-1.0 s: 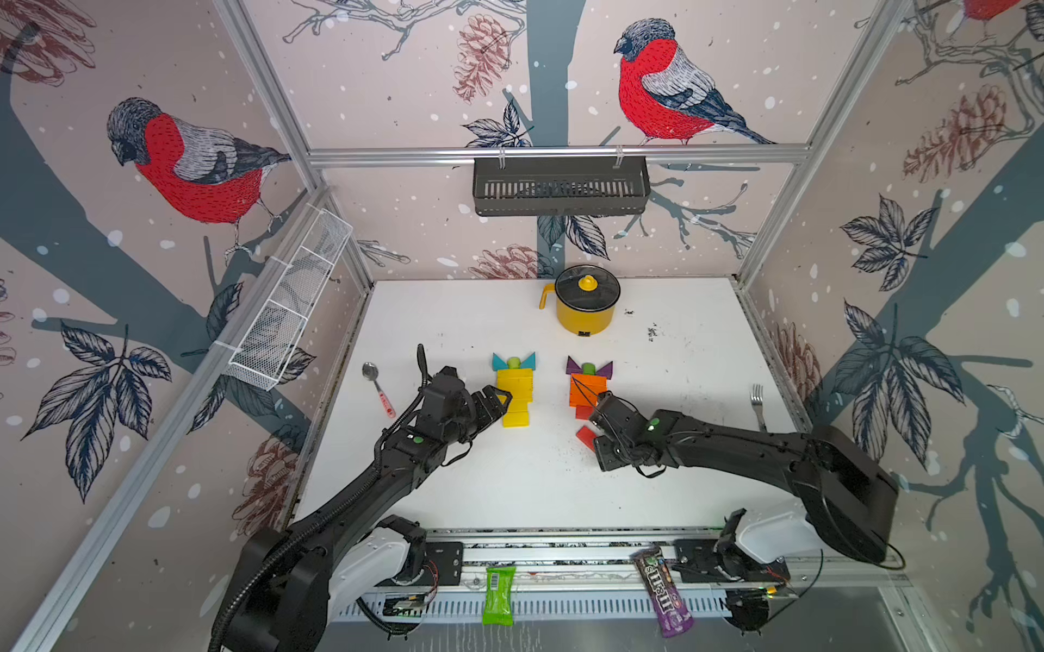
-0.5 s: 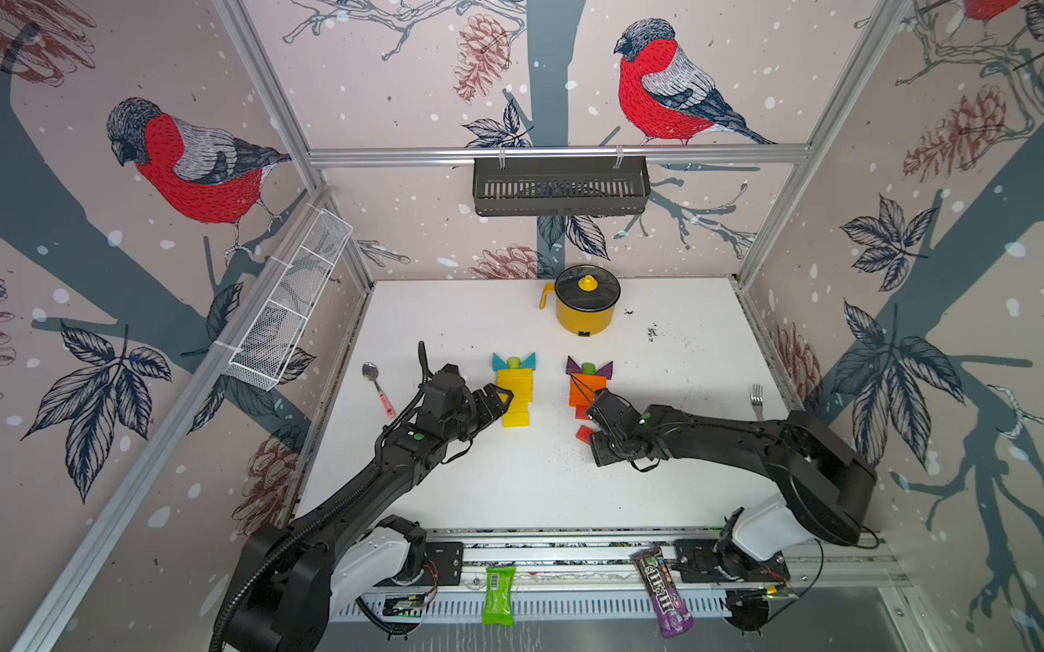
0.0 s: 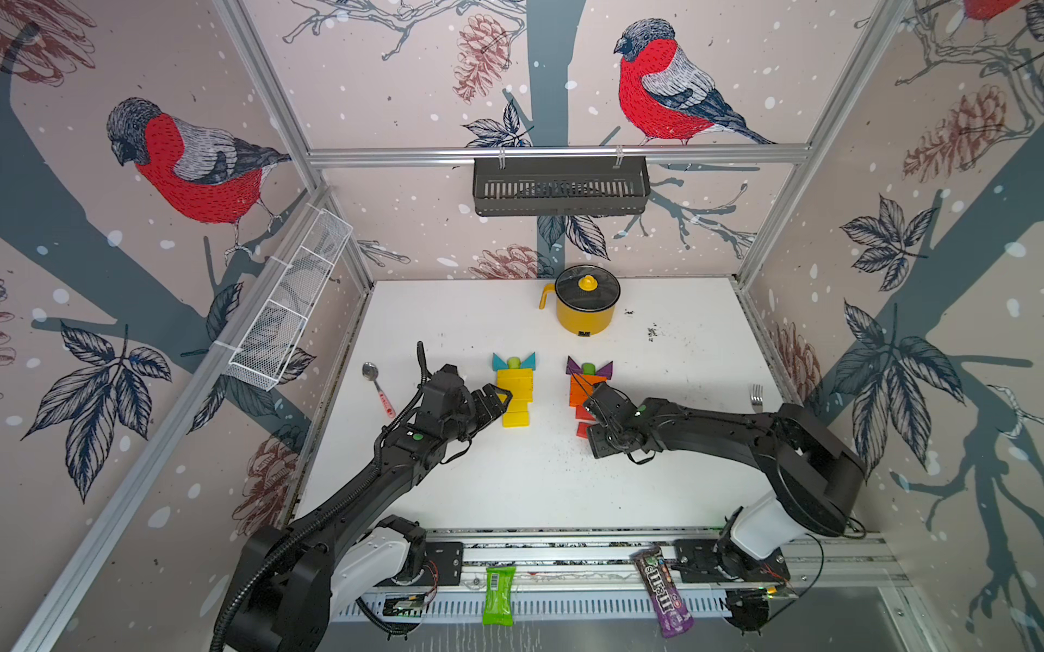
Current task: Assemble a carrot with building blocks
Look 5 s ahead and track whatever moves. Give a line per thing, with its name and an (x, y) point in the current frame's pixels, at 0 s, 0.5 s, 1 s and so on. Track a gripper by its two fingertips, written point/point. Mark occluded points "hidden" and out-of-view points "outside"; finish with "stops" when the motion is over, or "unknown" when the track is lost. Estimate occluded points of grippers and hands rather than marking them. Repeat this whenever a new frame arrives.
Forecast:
robot's left gripper: (488, 412)/(510, 394) (488, 412)/(509, 394) (488, 412)/(510, 394) (487, 411)/(509, 393) (487, 410)/(508, 393) (487, 410)/(508, 393) (487, 410)/(509, 393) (487, 411)/(509, 393) (488, 412)/(510, 394) (469, 364)/(502, 351) (413, 367)/(455, 352)
robot's right gripper: (594, 442)/(620, 435) (597, 440)/(620, 433) (589, 439)/(608, 433) (584, 436)/(602, 431) (586, 435)/(606, 430) (589, 436)/(610, 430) (590, 436)/(612, 429) (600, 438)/(622, 431) (600, 436)/(621, 429) (602, 379)/(644, 372) (632, 365)/(676, 364)

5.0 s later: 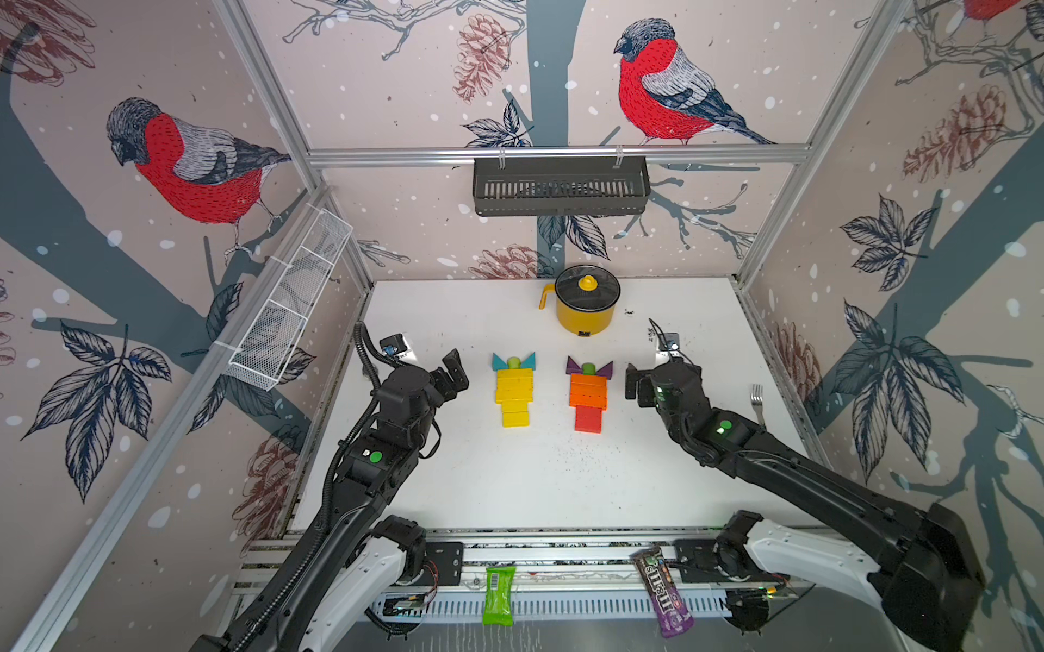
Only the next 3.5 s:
robot's left gripper: (413, 367)/(455, 352) (407, 370)/(450, 366) (405, 373)/(445, 367) (394, 374)/(434, 364) stops
robot's right gripper: (632, 365)/(676, 364) (662, 358)/(704, 361) (664, 367)/(706, 370) (682, 365)/(726, 370) (692, 371)/(736, 378) (694, 360)/(735, 367) stops

